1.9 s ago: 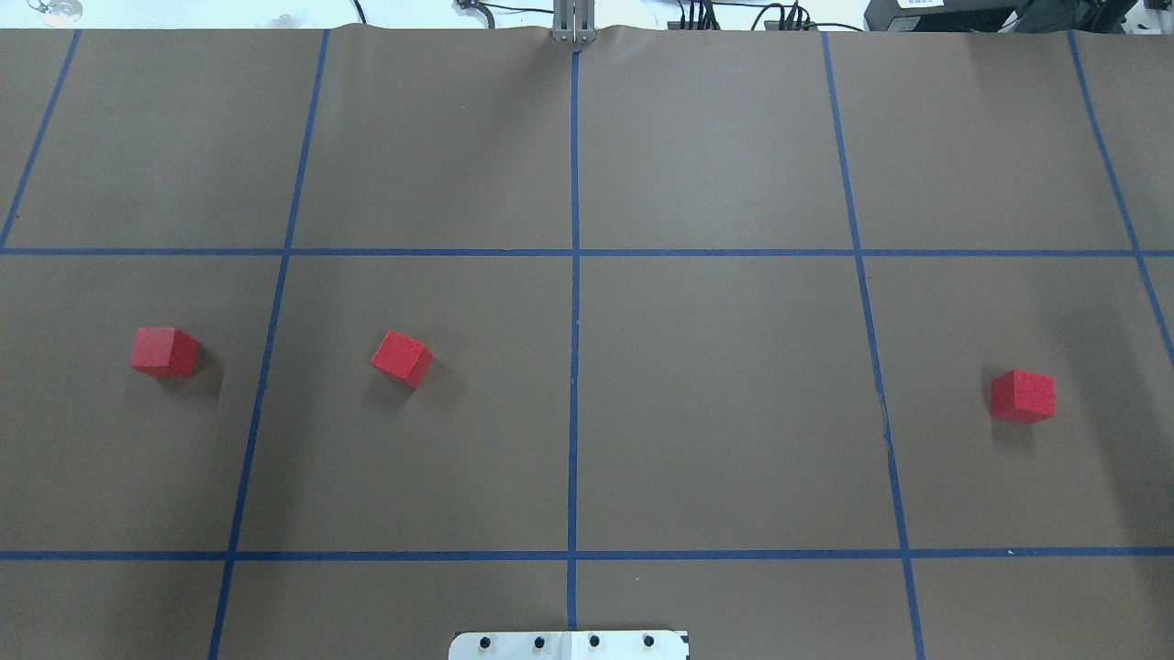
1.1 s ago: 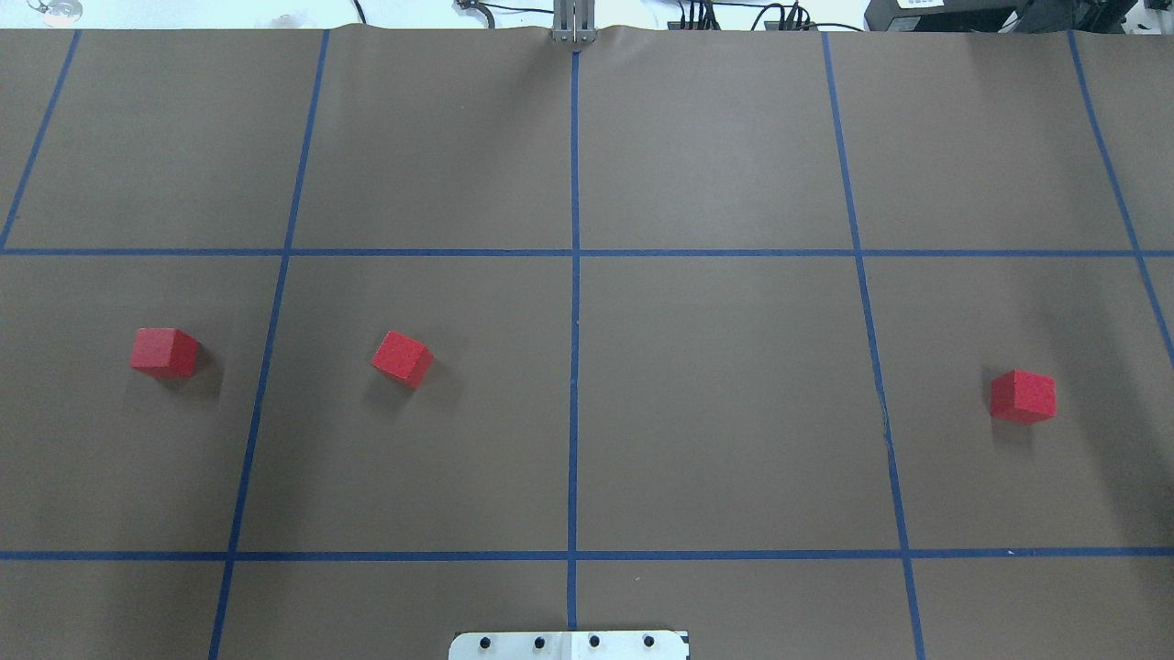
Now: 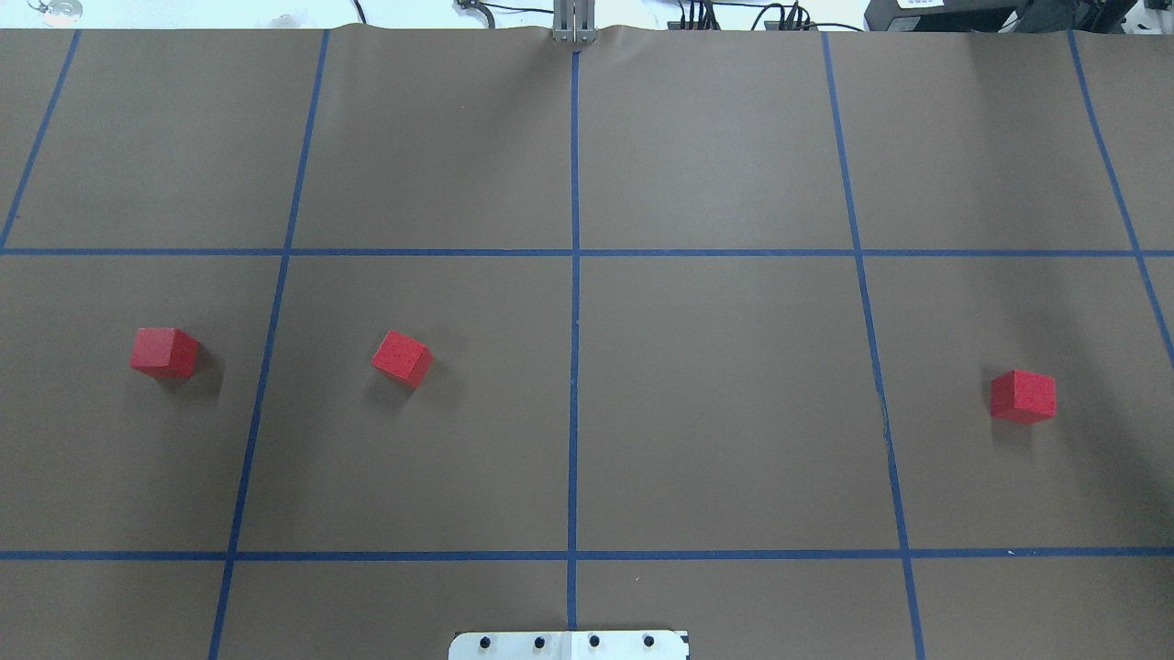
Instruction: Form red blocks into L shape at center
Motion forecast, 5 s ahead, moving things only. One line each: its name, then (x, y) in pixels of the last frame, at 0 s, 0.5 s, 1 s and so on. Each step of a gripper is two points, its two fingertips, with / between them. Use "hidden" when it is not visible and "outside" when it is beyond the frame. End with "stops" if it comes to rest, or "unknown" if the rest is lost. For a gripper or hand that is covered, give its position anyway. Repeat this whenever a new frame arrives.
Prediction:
red block: (1022, 396) (1022, 396) (1022, 396) (1022, 396) (1022, 396) (1012, 392) (942, 365) (822, 314) (676, 347) (593, 381) (558, 393)
robot's right gripper: outside (1073, 278)/(1145, 277) (996, 361)/(1067, 363) (999, 383)/(1070, 385) (997, 388)/(1066, 390) (995, 396)/(1043, 397) (919, 366)/(955, 363) (793, 316)/(830, 313) (651, 346)/(693, 343) (552, 392)/(594, 390) (533, 395)/(574, 394)

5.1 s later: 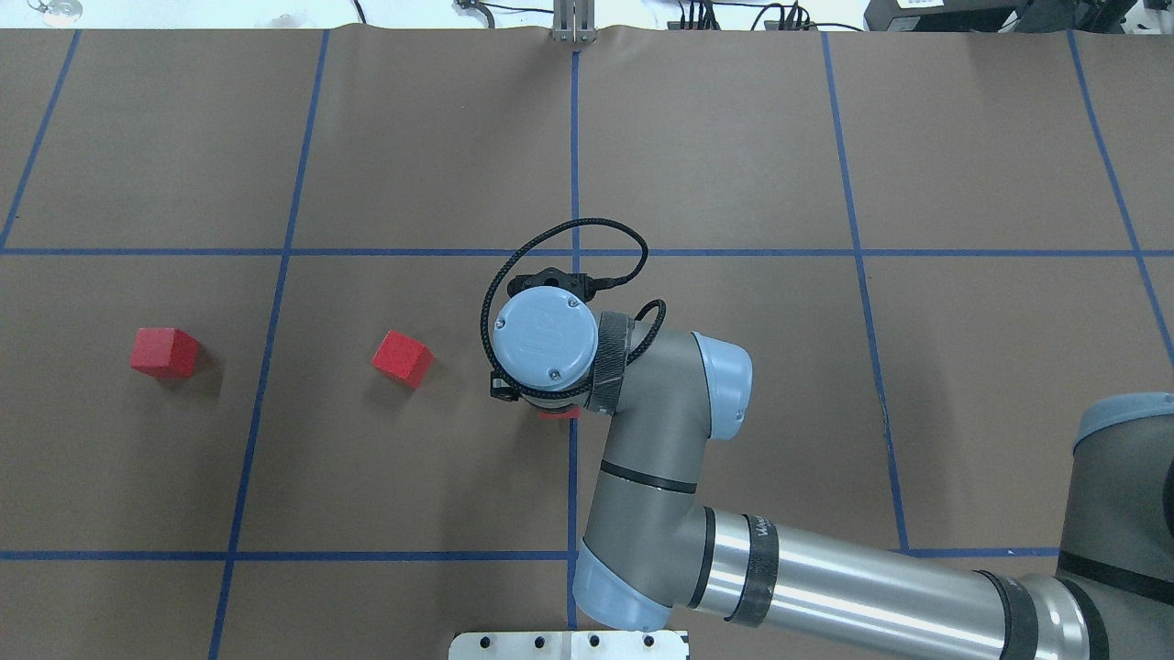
robot's left gripper: outside outside outside outside outside outside outside outside/(3, 191) (161, 218)/(215, 246) (314, 304)/(372, 331) (363, 339)/(422, 367)
robot's right gripper: (536, 394)/(576, 392) (540, 390)/(580, 389) (545, 391)/(585, 391) (551, 392)/(591, 392) (548, 392)/(589, 392) (533, 385)/(603, 386) (591, 310)/(666, 314) (771, 213)/(851, 209) (1041, 189)/(1116, 164) outside outside

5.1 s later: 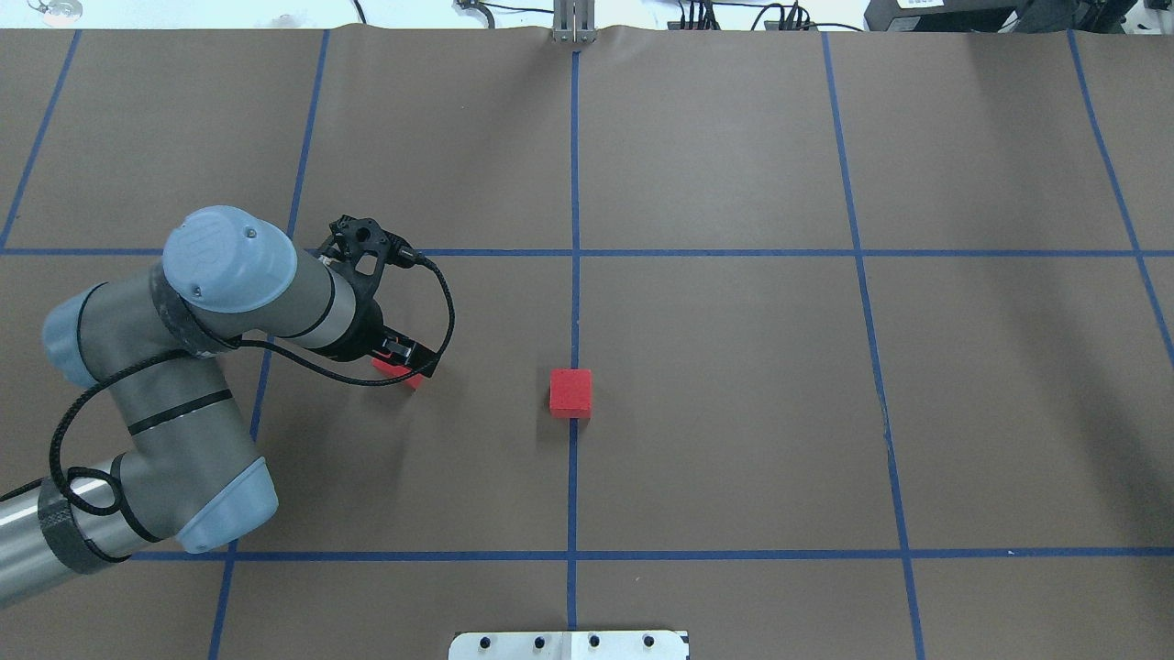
red block: (402, 359) (402, 359) (402, 359) (402, 359) (405, 361) (405, 361) (405, 361) (421, 349) (440, 333) (500, 303) (549, 314)
robot's left gripper: (368, 339)/(427, 366) (367, 337)/(426, 363) (368, 337)/(426, 363) (375, 346)/(432, 370) (384, 354)/(438, 376) (385, 356)/(437, 377) (384, 356)/(435, 378) (389, 359)/(431, 376) (424, 337)/(461, 350) (481, 303)/(523, 310) (531, 319)/(574, 321)

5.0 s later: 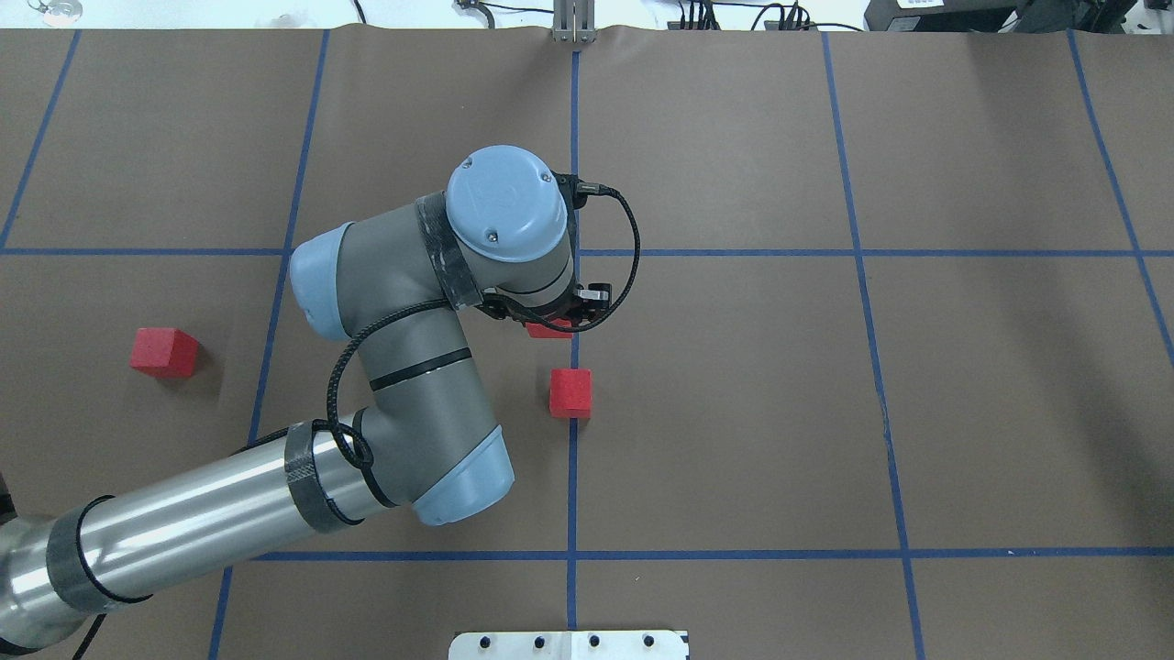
red block: (548, 313) (562, 327) (570, 330) (576, 333) (574, 335) (574, 345) stops
robot's left gripper: (531, 318)/(573, 320) (545, 335)/(587, 336) (558, 336)/(598, 337) (557, 339)/(597, 340) (557, 341)/(597, 343) (559, 351)/(599, 353) (559, 359)/(599, 361) stops

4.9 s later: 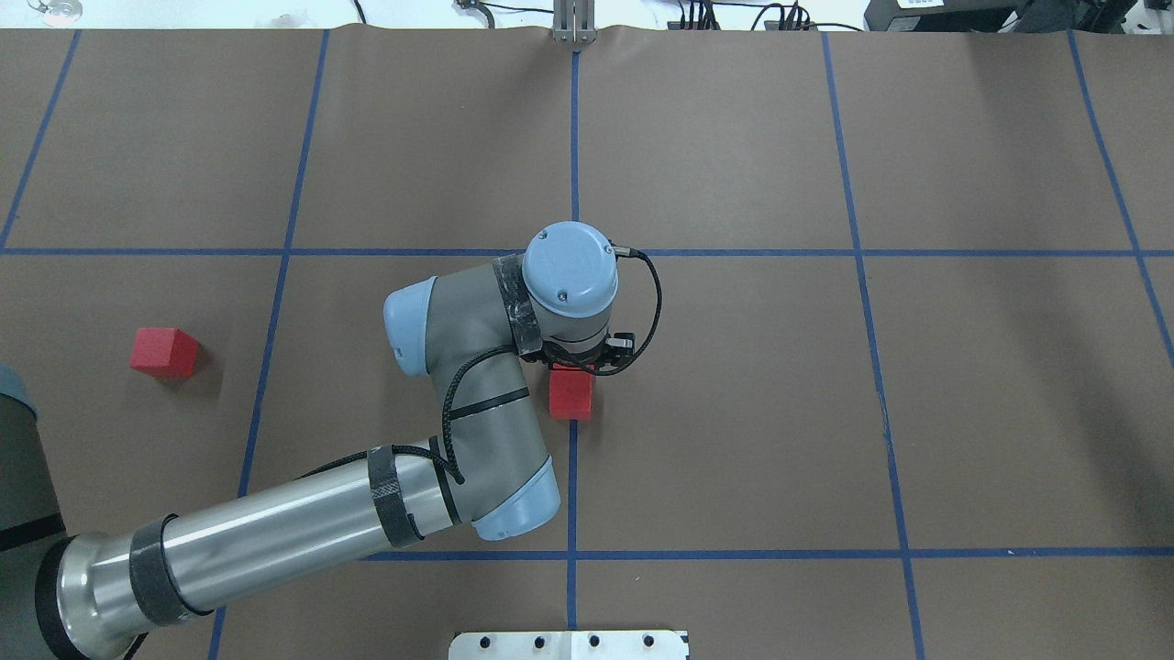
robot's left gripper: (556, 363)/(596, 366) (556, 363)/(595, 365) (556, 362)/(595, 365) (545, 359)/(600, 363) (544, 335)/(613, 341) (446, 289)/(517, 311) (248, 265)/(314, 301) (151, 269)/(224, 285) (135, 290)/(204, 298) (111, 311)/(179, 322) (121, 334)/(188, 341)

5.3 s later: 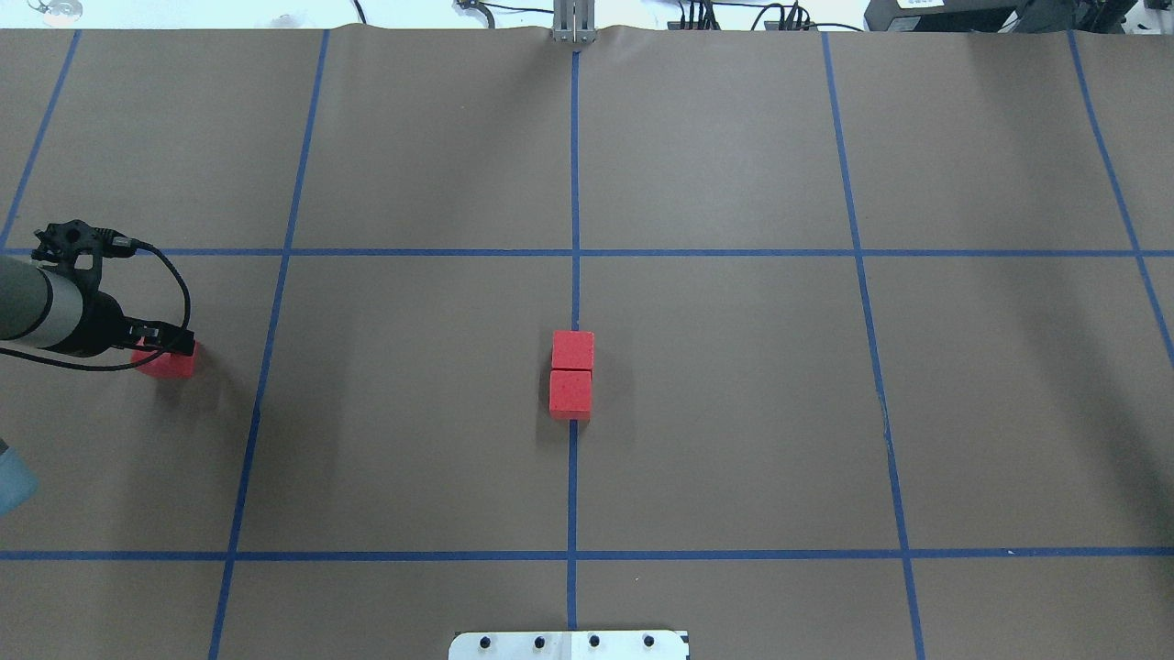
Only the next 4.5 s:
red block: (165, 352) (166, 352) (188, 337) (269, 305) (352, 298) (414, 311) (477, 324) (510, 345) (525, 358) (530, 359)
robot's left gripper: (128, 341)/(192, 349) (150, 350)/(192, 356) (173, 338)/(209, 345) (272, 277)/(300, 299) (343, 298)/(365, 328) (411, 315)/(421, 353) (482, 311)/(482, 350) (521, 329)/(519, 366) (535, 344)/(532, 382) (535, 343)/(533, 381)

